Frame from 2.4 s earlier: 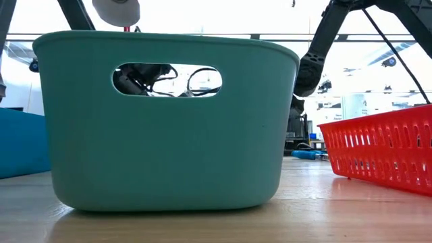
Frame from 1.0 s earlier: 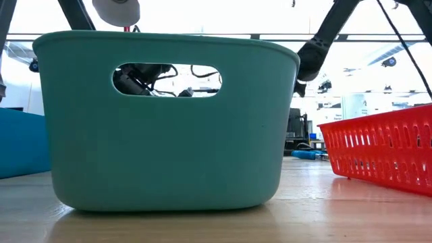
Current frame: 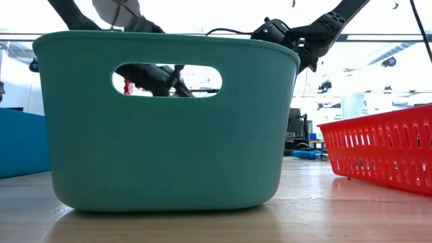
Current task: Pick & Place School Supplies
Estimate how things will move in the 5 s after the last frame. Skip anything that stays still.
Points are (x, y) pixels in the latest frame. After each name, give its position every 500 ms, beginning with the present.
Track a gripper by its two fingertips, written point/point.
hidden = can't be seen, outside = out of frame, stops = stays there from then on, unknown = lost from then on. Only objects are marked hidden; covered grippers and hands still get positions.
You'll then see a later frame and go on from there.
yellow crayon box: hidden (169, 74) (109, 53) (34, 26) hidden hidden hidden hidden hidden hidden hidden
left gripper: (180, 131)/(175, 134) (166, 78)/(163, 80) (99, 50)/(101, 53) (19, 28)/(27, 33) outside outside outside outside outside (169, 33)/(164, 43) (204, 71)/(196, 75)
right gripper: (233, 113)/(248, 123) (233, 84)/(246, 96) (238, 81)/(250, 94) (245, 84)/(257, 97) (245, 80)/(257, 94) (245, 80)/(257, 93) (245, 80)/(257, 93) (245, 80)/(257, 93) (244, 80)/(257, 93) (246, 81)/(258, 94) (250, 85)/(262, 98)

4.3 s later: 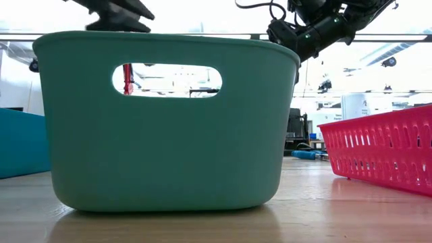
left gripper: (155, 18)/(151, 30) (190, 56)/(183, 62) (206, 81)/(198, 83) (175, 54)/(168, 57) (178, 41)/(172, 46) stops
right gripper: (244, 80)/(257, 93) (248, 83)/(261, 97) (250, 87)/(263, 99) (251, 88)/(264, 101) (251, 87)/(264, 100) (249, 86)/(262, 99) (250, 97)/(264, 109) (254, 119)/(268, 128) (257, 140)/(272, 147) (261, 152)/(275, 157) (264, 155)/(274, 159)

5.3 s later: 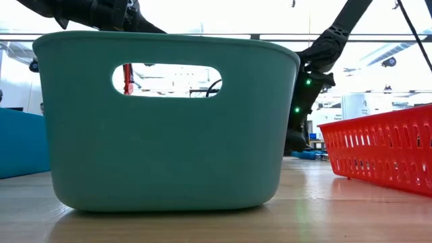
left gripper: (180, 41)/(173, 46) (180, 41)/(173, 46) (180, 41)/(173, 46) (179, 41)/(173, 46) (178, 40)/(172, 45) (175, 37)/(171, 43) (173, 34)/(169, 41) (167, 37)/(163, 44) (185, 38)/(177, 47) (204, 38)/(196, 48) (212, 37)/(207, 46)
right gripper: (266, 157)/(271, 160) (261, 158)/(266, 161) (258, 132)/(262, 135) (255, 103)/(259, 106) (257, 67)/(260, 70) (257, 48)/(260, 51) (257, 30)/(259, 32) (256, 21)/(258, 23) (256, 20)/(258, 22) (255, 17)/(257, 19) (254, 14)/(256, 17)

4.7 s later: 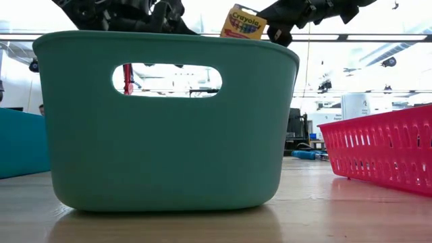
yellow crayon box: (239, 34) (240, 34) (239, 30) (235, 24) (234, 21) (233, 17) stops
left gripper: (207, 40)/(201, 49) (215, 35)/(210, 45) (218, 34)/(216, 41) (219, 34)/(220, 38) (222, 27)/(220, 33) (224, 21)/(220, 29) stops
right gripper: (254, 14)/(256, 17) (254, 14)/(256, 17) (252, 9)/(254, 12) (249, 1)/(251, 4) (247, 1)/(249, 2) (246, 0)/(248, 0) (246, 0)/(248, 0) (246, 0)/(248, 0) (246, 0)/(248, 0) (246, 0)/(247, 0) (247, 0)/(245, 2)

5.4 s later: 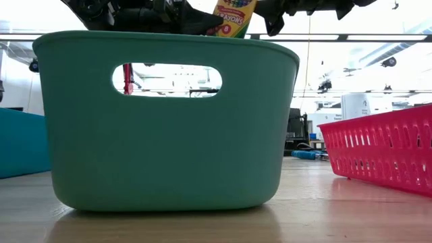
yellow crayon box: (231, 15) (231, 18) (228, 22) (198, 29) (140, 52) (93, 73) (46, 94) (10, 113) (12, 117) hidden hidden
left gripper: (224, 20)/(220, 26) (224, 24)/(220, 29) (219, 28)/(215, 31) (188, 29)/(184, 33) (144, 44)/(140, 47) outside outside outside outside outside (59, 28)/(44, 44)
right gripper: (248, 0)/(244, 5) (248, 0)/(244, 5) (248, 0)/(244, 5) (248, 0)/(244, 5) (248, 0)/(244, 6) (247, 2)/(244, 11) (247, 3)/(244, 15) (247, 6)/(244, 20) (248, 11)/(245, 26) stops

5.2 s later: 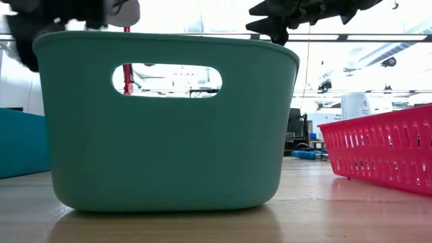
left gripper: (59, 28)/(44, 44) (151, 34)/(127, 41) (143, 36)/(109, 39) (144, 36)/(110, 39) (144, 36)/(104, 39) (142, 36)/(109, 39) (145, 33)/(117, 38) (150, 31)/(126, 36) (154, 28)/(134, 35) stops
right gripper: (248, 11)/(245, 26) (250, 20)/(248, 36) (250, 29)/(254, 43) (250, 29)/(254, 43) (250, 29)/(254, 43) (250, 29)/(254, 43) (250, 29)/(254, 43) (250, 28)/(254, 44) (254, 35)/(260, 51) (273, 74)/(287, 88) (293, 111)/(305, 117)

